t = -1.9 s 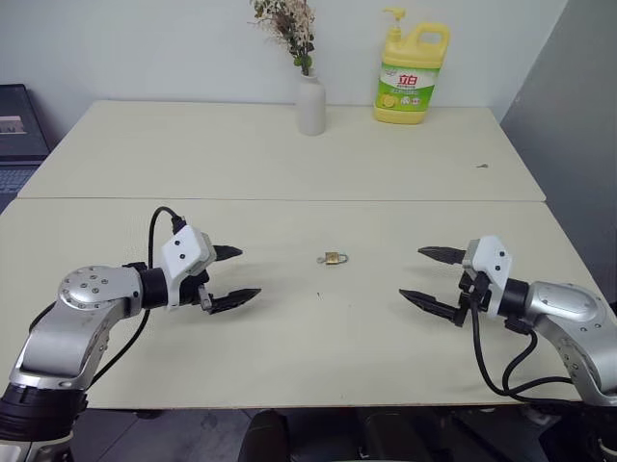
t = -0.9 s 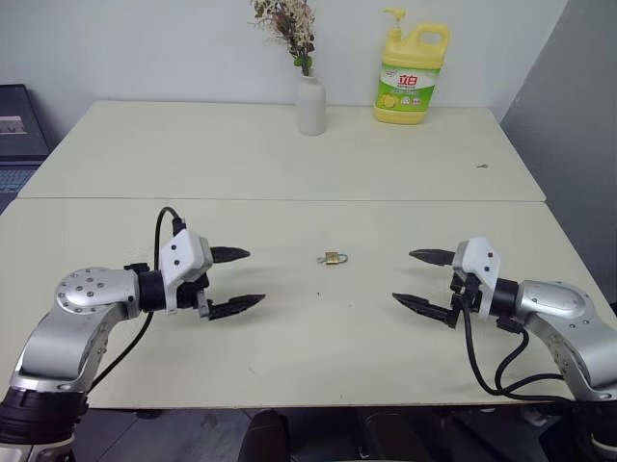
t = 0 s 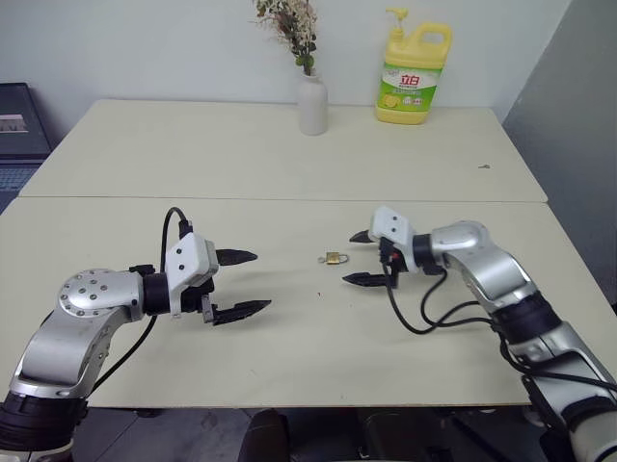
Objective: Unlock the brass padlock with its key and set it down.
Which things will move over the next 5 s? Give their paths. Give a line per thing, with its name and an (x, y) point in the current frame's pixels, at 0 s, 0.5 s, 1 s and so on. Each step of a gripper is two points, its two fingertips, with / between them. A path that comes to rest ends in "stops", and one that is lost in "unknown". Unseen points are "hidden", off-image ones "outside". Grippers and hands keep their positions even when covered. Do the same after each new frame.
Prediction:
brass padlock: (335, 258) (335, 258) (337, 257) (341, 255) (366, 273) (376, 237) (360, 232) (353, 231) (353, 232) (353, 233) (353, 228)
small silver key: (322, 260) (322, 260) (323, 258) (327, 256) (351, 272) (359, 234) (342, 229) (335, 228) (335, 229) (335, 230) (335, 224)
left gripper: (258, 257)/(272, 301) (262, 260)/(275, 306) (263, 262)/(275, 308) (260, 261)/(273, 307) (264, 257)/(278, 300) (290, 226)/(304, 268) (321, 217)/(334, 254) (335, 215)/(345, 244) (336, 222)/(342, 238) (337, 229)/(339, 232) (339, 223)/(339, 226)
right gripper: (349, 241)/(341, 278) (328, 242)/(321, 274) (329, 250)/(326, 264) (333, 249)/(331, 263) (358, 265)/(356, 276) (366, 226)/(364, 240) (351, 220)/(349, 236) (343, 219)/(341, 235) (343, 220)/(341, 236) (342, 221)/(341, 238) (344, 216)/(341, 233)

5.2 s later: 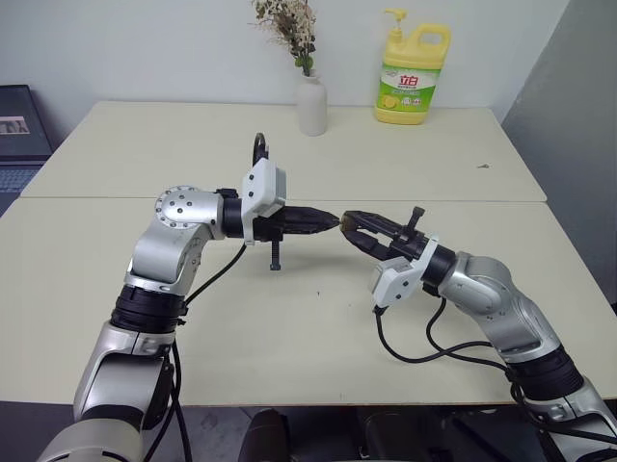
brass padlock: (353, 225) (353, 226) (353, 225) (353, 226) (353, 227) (351, 226) (343, 223) (341, 228) (342, 232) (341, 239) (340, 244)
small silver key: (335, 221) (335, 223) (335, 223) (335, 223) (335, 223) (332, 223) (323, 221) (321, 225) (323, 228) (321, 233) (321, 235)
left gripper: (339, 219)/(339, 223) (339, 220)/(339, 225) (337, 216)/(341, 234) (342, 210)/(348, 231) (350, 218)/(353, 229) (349, 220)/(352, 229) (342, 219)/(345, 229) (341, 223)/(343, 232) (341, 227)/(344, 237) (341, 232)/(343, 242) (341, 234)/(344, 244)
right gripper: (344, 214)/(341, 231) (344, 214)/(340, 232) (344, 214)/(341, 231) (344, 214)/(341, 232) (342, 214)/(341, 234) (349, 215)/(346, 240) (373, 218)/(366, 251) (359, 223)/(358, 228) (347, 227)/(346, 231) (351, 234)/(351, 238) (349, 243)/(349, 246)

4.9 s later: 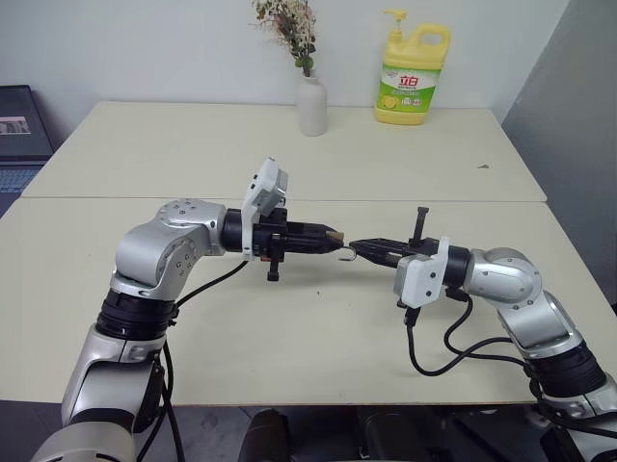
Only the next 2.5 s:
brass padlock: (340, 244) (335, 249) (329, 266) (327, 280) (318, 280) (314, 280)
small silver key: (321, 235) (316, 241) (310, 260) (311, 277) (304, 280) (301, 281)
left gripper: (341, 234)/(344, 244) (336, 240)/(339, 249) (330, 258)/(333, 266) (316, 263)/(323, 275) (280, 241)/(294, 265) (255, 244)/(270, 275)
right gripper: (349, 243)/(349, 245) (364, 246)/(361, 261) (381, 255)/(375, 297) (377, 268)/(372, 323) (381, 275)/(375, 330) (383, 275)/(376, 329)

